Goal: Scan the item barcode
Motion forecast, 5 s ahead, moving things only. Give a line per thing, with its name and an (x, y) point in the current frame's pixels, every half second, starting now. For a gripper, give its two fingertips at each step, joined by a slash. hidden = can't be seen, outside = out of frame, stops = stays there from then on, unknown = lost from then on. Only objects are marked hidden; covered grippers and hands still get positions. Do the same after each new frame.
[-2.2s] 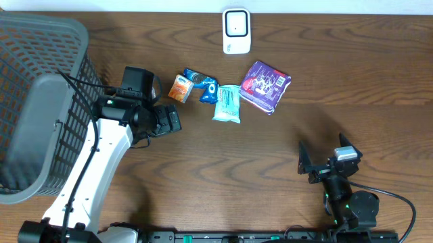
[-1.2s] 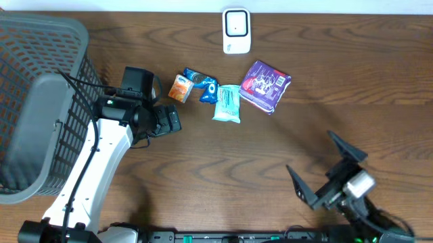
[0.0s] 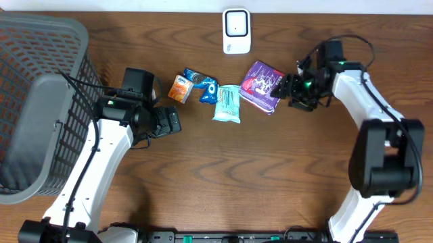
purple and red packet: (265, 87) (265, 86) (283, 95) (287, 97) (289, 97) (304, 95) (326, 83) (284, 86) (279, 88) (277, 89) (284, 88)
robot's right gripper: (271, 93)/(287, 102) (271, 99)/(271, 99) (326, 87)/(326, 87) (289, 93)/(317, 106) (286, 104)/(297, 115) (312, 107)/(312, 107) (325, 103)/(326, 103) (259, 91)/(278, 90) (290, 68)/(322, 76) (279, 91)/(296, 97) (295, 91)/(305, 102)

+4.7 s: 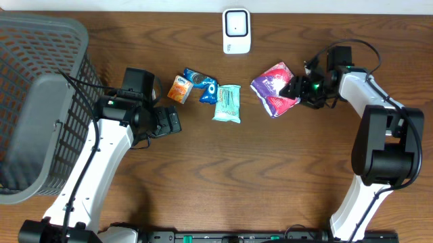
purple and red packet: (277, 89) (289, 88) stops
mint green packet: (227, 103) (227, 103) (227, 103) (227, 103) (225, 103) (228, 104) (231, 104) (230, 104) (232, 95) (232, 98) (238, 109)
robot's right gripper: (282, 92)/(296, 99) (295, 88)/(304, 102) (300, 64)/(324, 79) (233, 90)/(256, 96) (226, 104)/(236, 107) (242, 106)/(242, 106) (239, 94)/(255, 96) (216, 109)/(234, 107) (230, 106)/(230, 106) (229, 95)/(229, 95) (237, 113)/(240, 117)

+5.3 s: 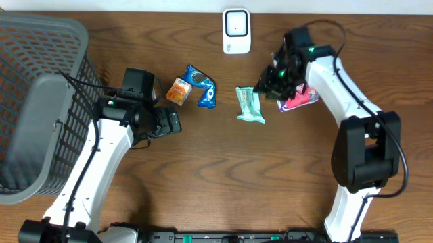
mint green packet: (250, 105) (250, 105) (249, 105) (246, 104) (238, 104) (239, 104) (254, 105) (257, 106) (269, 111) (262, 105) (249, 95)
robot's right gripper: (255, 89)/(265, 93) (236, 102)/(252, 102) (229, 111)/(247, 106) (240, 112)/(246, 111) (223, 92)/(223, 93) (240, 107)/(241, 110) (262, 89)/(272, 94) (252, 106)/(252, 106) (263, 99)/(268, 100) (269, 105)/(273, 105) (249, 89)/(251, 90)

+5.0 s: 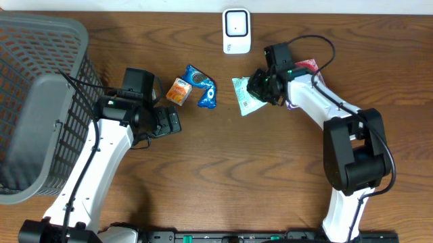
mint green packet: (249, 95) (249, 95) (253, 97) (248, 96) (248, 95) (250, 93) (255, 88) (245, 99) (237, 103) (240, 103) (244, 101)
robot's right gripper: (249, 89)/(251, 90) (254, 88)/(254, 88) (263, 109)/(266, 110) (251, 95)/(268, 102) (245, 90)/(265, 101) (261, 100)/(261, 100) (276, 83)/(276, 83) (243, 105)/(250, 102) (225, 93)/(243, 88) (221, 112)/(240, 105) (243, 104)/(243, 104)

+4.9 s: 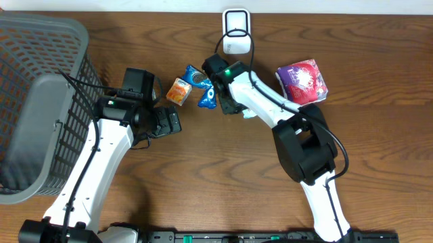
mint green packet: (248, 101) (229, 101) (225, 102) (230, 101) (257, 90) (265, 89) (258, 94) (252, 98) (250, 94) stops
robot's right gripper: (238, 106)/(246, 104) (224, 99)/(224, 99) (237, 99)/(240, 100) (227, 99)/(235, 102) (255, 89)/(255, 89) (256, 82)/(256, 82) (220, 93)/(241, 87) (247, 94)/(261, 91) (242, 95)/(253, 96) (262, 70)/(292, 76) (318, 70)/(341, 81)

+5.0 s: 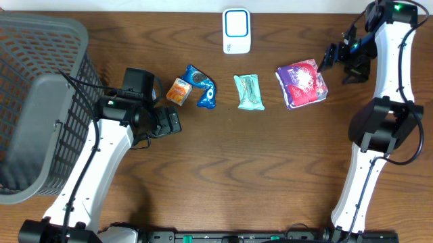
purple and red packet: (302, 84) (300, 87) (268, 57) (228, 24) (294, 50) (386, 91) (391, 92) hidden hidden hidden hidden
robot's right gripper: (318, 70)/(341, 81) (309, 94)/(314, 97) (282, 69)/(284, 70) (236, 25)/(237, 26) (271, 33)/(273, 35) (391, 81)/(412, 96) (358, 66)/(381, 84) (330, 70)/(340, 72) (362, 100)/(373, 102) (373, 99)/(391, 103) (352, 59)/(374, 71)

